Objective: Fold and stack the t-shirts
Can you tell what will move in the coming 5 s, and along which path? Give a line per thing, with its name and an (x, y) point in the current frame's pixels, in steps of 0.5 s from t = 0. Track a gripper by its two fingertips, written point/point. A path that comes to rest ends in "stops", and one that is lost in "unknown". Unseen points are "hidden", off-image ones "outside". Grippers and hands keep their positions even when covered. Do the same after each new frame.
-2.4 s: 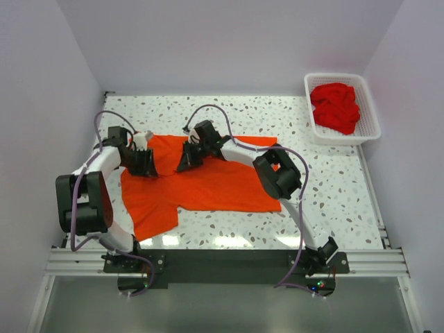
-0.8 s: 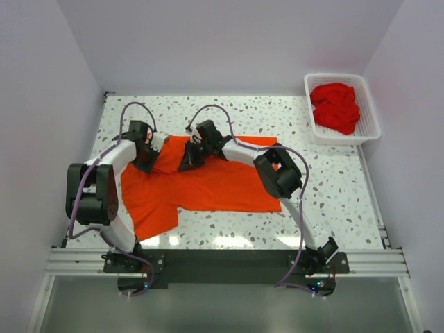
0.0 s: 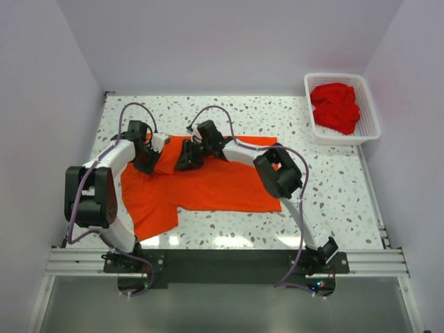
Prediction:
robot's left gripper: (152, 175)/(152, 175) (153, 176)/(153, 176) (153, 176)/(153, 176) (155, 175)/(155, 175) (154, 176)/(154, 176) (153, 179)/(153, 179) (153, 179)/(153, 179) (155, 178)/(155, 178) (155, 182)/(158, 184) (145, 148)/(151, 150) (135, 149)/(138, 149)
robot's right gripper: (175, 169)/(180, 170) (177, 169)/(177, 169) (176, 170)/(180, 171) (177, 171)/(179, 171) (177, 171)/(177, 171) (176, 168)/(176, 168) (179, 171)/(179, 171) (181, 169)/(181, 169) (183, 173)/(187, 173) (207, 147)/(215, 145) (254, 145)/(258, 143)

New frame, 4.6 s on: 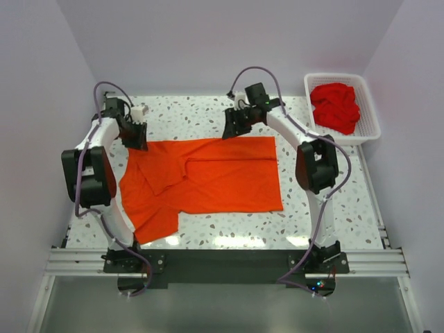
orange t-shirt: (195, 182) (194, 181) (196, 168) (198, 157) stops
robot's left gripper: (143, 149)/(147, 149) (134, 147)/(136, 147) (135, 134)/(138, 134) (137, 122)/(150, 123) (124, 91)/(143, 106) (147, 170)/(153, 183) (144, 176)/(151, 189) (143, 185)/(148, 197) (144, 192)/(147, 201) (144, 200)/(144, 200) (141, 188)/(141, 188)
robot's right gripper: (222, 139)/(229, 137) (260, 146)/(263, 145) (267, 128)/(269, 127) (260, 117)/(271, 111) (254, 105)/(270, 86) (271, 185)/(272, 177) (272, 184)/(273, 178) (278, 182)/(279, 180) (277, 179)/(277, 179) (278, 180)/(278, 180) (284, 176)/(284, 176)

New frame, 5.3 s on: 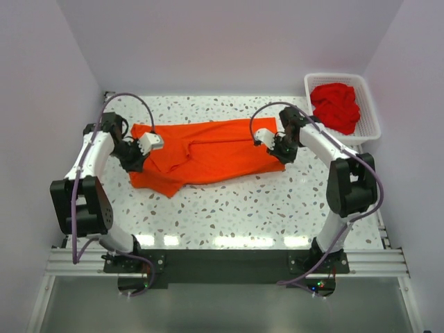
orange t-shirt: (201, 153) (205, 146) stops
robot's left gripper: (142, 171)/(142, 171) (143, 145)/(143, 145) (147, 138)/(147, 138) (147, 138)/(147, 138) (148, 142)/(148, 142) (148, 130)/(148, 130) (150, 136)/(150, 136) (148, 137)/(148, 137) (128, 146)/(137, 152) (130, 160)/(140, 164) (133, 162)/(137, 163)
robot's right gripper: (282, 163)/(282, 163) (281, 155)/(281, 154) (279, 152)/(279, 152) (279, 148)/(279, 148) (280, 151)/(280, 151) (279, 151)/(279, 151) (280, 150)/(280, 150) (280, 148)/(280, 148) (280, 152)/(286, 145) (282, 157)/(290, 154) (284, 163)/(284, 163)

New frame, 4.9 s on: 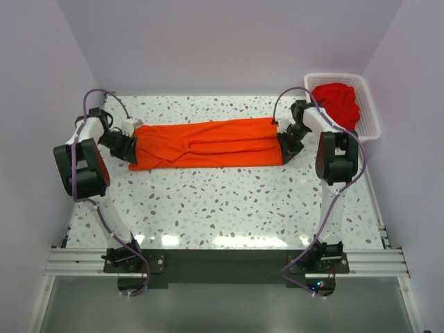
orange t-shirt: (205, 144) (206, 145) (206, 146) (207, 148) (208, 150) (212, 159) stops
robot's left gripper: (133, 161)/(137, 163) (135, 167)/(135, 167) (136, 175)/(136, 175) (135, 171)/(135, 171) (135, 175)/(135, 175) (137, 185)/(140, 186) (143, 161)/(148, 162) (147, 165)/(153, 165) (147, 169)/(153, 169) stops
robot's right gripper: (284, 163)/(285, 163) (288, 163)/(288, 163) (285, 165)/(294, 163) (279, 161)/(284, 160) (288, 166)/(288, 166) (292, 171)/(298, 168) (251, 149)/(257, 147) (185, 175)/(192, 174) (179, 172)/(186, 175) (180, 176)/(187, 180) (178, 180)/(182, 183)

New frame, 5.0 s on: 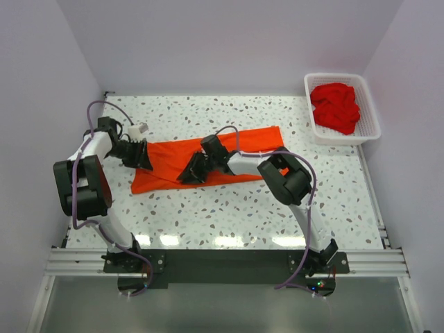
robot's left gripper: (147, 168)/(153, 169) (145, 164)/(151, 164) (147, 161)/(153, 161) (156, 168)/(162, 167) (159, 170)/(162, 169) (157, 160)/(163, 159) (139, 178)/(147, 181) (140, 187)/(145, 189) (136, 190)/(136, 190) (133, 168)/(140, 171) (155, 175)/(157, 176)
robot's right gripper: (177, 180)/(181, 183) (180, 169)/(180, 169) (188, 154)/(190, 157) (187, 154)/(191, 161) (192, 165)/(197, 171) (193, 168)/(199, 172) (225, 161)/(231, 159) (272, 169)/(278, 166) (277, 173)/(282, 169) (268, 150)/(272, 145) (266, 148)/(269, 145)

